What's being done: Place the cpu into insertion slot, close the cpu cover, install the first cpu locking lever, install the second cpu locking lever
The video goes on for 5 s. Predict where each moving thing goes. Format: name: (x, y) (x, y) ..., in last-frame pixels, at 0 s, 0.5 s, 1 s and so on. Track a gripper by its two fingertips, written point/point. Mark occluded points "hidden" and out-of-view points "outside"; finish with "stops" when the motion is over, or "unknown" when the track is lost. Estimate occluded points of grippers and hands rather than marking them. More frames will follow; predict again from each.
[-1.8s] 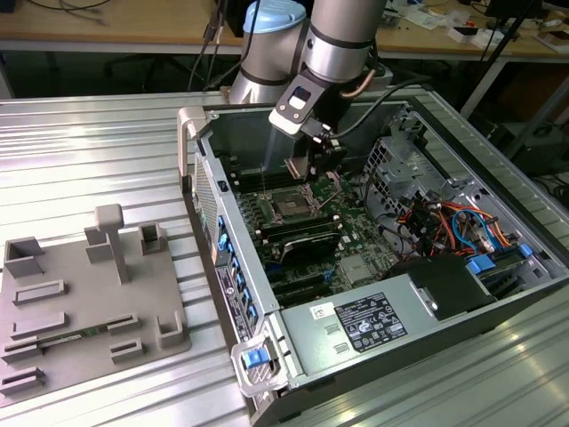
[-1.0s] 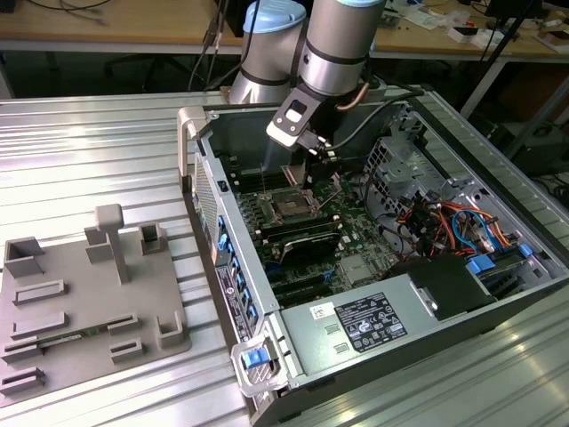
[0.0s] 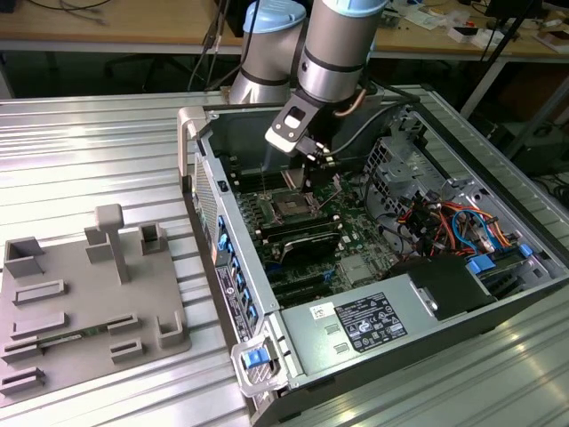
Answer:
square silver CPU: (298, 178) (297, 183) (295, 188) (294, 193) (293, 197) (293, 200) stops
gripper: (308, 187)/(298, 168) (307, 192)/(296, 173) (305, 196)/(295, 177) (303, 201)/(293, 181) (302, 205)/(292, 186) (300, 208)/(291, 189) stops

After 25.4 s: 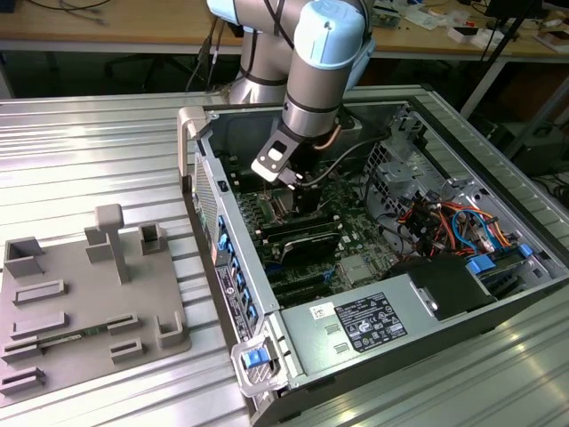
gripper: (300, 210)/(284, 178) (300, 209)/(285, 177) (299, 208)/(285, 180) (298, 207)/(286, 182) (299, 206)/(287, 182) (299, 207)/(287, 182) (297, 203)/(289, 187) (296, 200)/(291, 191) (295, 199)/(293, 196) stops

